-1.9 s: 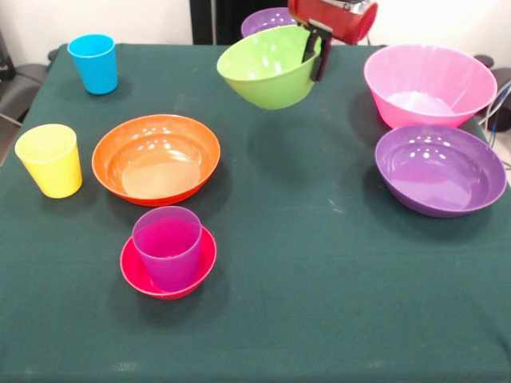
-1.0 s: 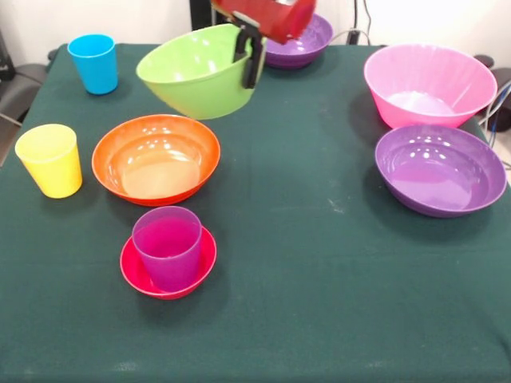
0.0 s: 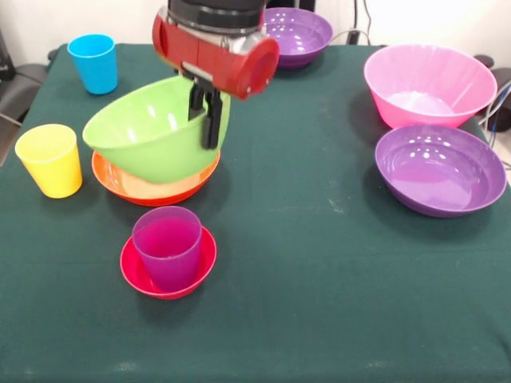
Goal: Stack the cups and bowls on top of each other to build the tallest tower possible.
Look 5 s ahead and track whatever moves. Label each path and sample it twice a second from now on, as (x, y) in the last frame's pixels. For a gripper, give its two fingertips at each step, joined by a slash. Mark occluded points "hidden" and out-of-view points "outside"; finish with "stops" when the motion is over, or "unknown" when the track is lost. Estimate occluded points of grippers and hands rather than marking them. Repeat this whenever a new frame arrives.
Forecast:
green bowl: (158, 129) (156, 182) (153, 200) (152, 197) (155, 192) (162, 179) (160, 172) (149, 175) (128, 182) (122, 183) (125, 184)
robot gripper: (196, 141)/(208, 148) (202, 197)/(215, 204) (206, 217)/(218, 224) (201, 213)/(214, 221) (203, 209)/(217, 216) (205, 198)/(218, 205) (203, 191)/(217, 199) (194, 192)/(209, 200) (177, 196)/(192, 205) (171, 198)/(187, 207) (173, 200)/(189, 208)

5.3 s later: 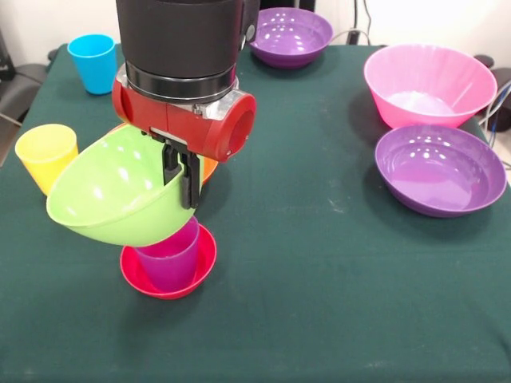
green bowl: (125, 184) (128, 185) (136, 183) (134, 179) (128, 179) (125, 179) stops
robot gripper: (173, 200)/(189, 208) (175, 201)/(191, 209) (181, 199)/(195, 207) (177, 195)/(190, 203) (171, 195)/(184, 202) (167, 195)/(180, 202) stops

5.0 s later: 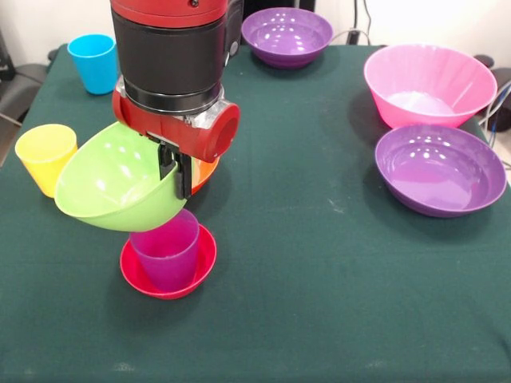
green bowl: (125, 176) (123, 177) (118, 189) (110, 191) (112, 191) (113, 191) (113, 191) (117, 191) (144, 192) (158, 193) (152, 198)
purple cup: (165, 249) (166, 249) (168, 250) (168, 250) (169, 250) (170, 251) (170, 251) (172, 251) (186, 258) (193, 262) (193, 266)
small red bowl: (168, 259) (168, 259) (169, 261) (169, 261) (169, 261) (169, 261) (169, 261) (171, 261) (185, 266) (191, 269) (193, 271)
robot gripper: (168, 191)/(182, 199) (165, 191)/(182, 200) (149, 188)/(189, 206) (146, 188)/(189, 207) (156, 189)/(178, 200) (161, 192)/(176, 199) (162, 193)/(176, 199) (168, 194)/(184, 200) (200, 197)/(215, 203) (215, 199)/(231, 205) (208, 204)/(224, 210)

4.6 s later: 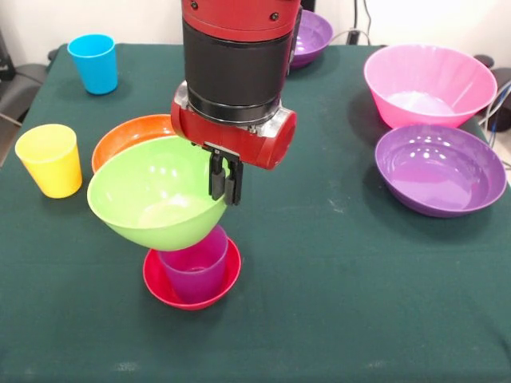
green bowl: (159, 193) (151, 200) (142, 211) (138, 216) (138, 215) (147, 209) (160, 196) (159, 187) (156, 183) (158, 190) (152, 214)
purple cup: (193, 263) (193, 266) (196, 270) (197, 272) (197, 271) (204, 269) (196, 268) (193, 268) (192, 268) (192, 268) (188, 267)
robot gripper: (216, 199)/(232, 205) (206, 205)/(222, 212) (196, 213)/(212, 220) (193, 218)/(209, 224) (194, 217)/(210, 224) (197, 206)/(213, 213) (208, 188)/(224, 195) (207, 173)/(224, 180) (204, 166)/(222, 173) (206, 177)/(223, 183) (206, 208)/(224, 215)

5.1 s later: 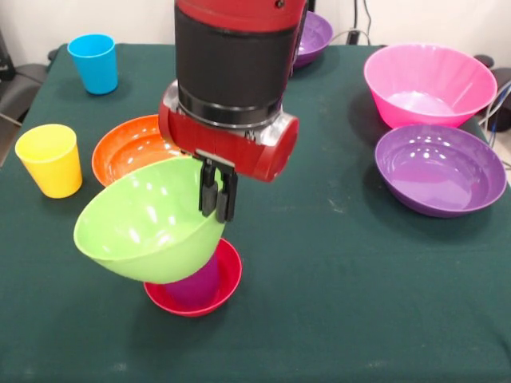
green bowl: (150, 219) (141, 222) (142, 221) (148, 220) (150, 218) (157, 211) (170, 208) stops
robot gripper: (206, 215)/(224, 222) (200, 231)/(217, 237) (203, 232)/(219, 238) (209, 229)/(225, 235) (211, 225)/(227, 231) (220, 219)/(236, 225) (234, 216)/(249, 221) stops

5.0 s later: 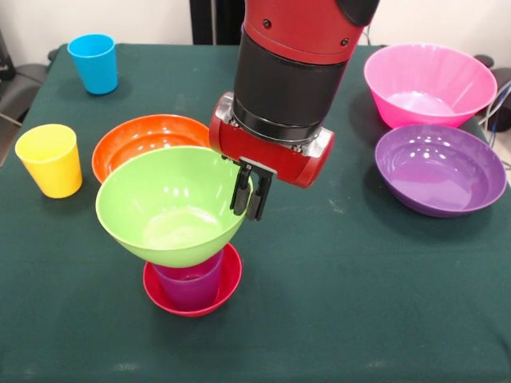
green bowl: (174, 206) (174, 206) (172, 206) (167, 207) stops
robot gripper: (236, 215)/(252, 220) (236, 215)/(252, 220) (233, 216)/(248, 221) (225, 218)/(241, 224) (222, 221)/(238, 226) (221, 221)/(239, 227) (219, 215)/(244, 226) (208, 207)/(257, 230) (210, 208)/(259, 230) (214, 203)/(263, 225) (220, 189)/(271, 212)

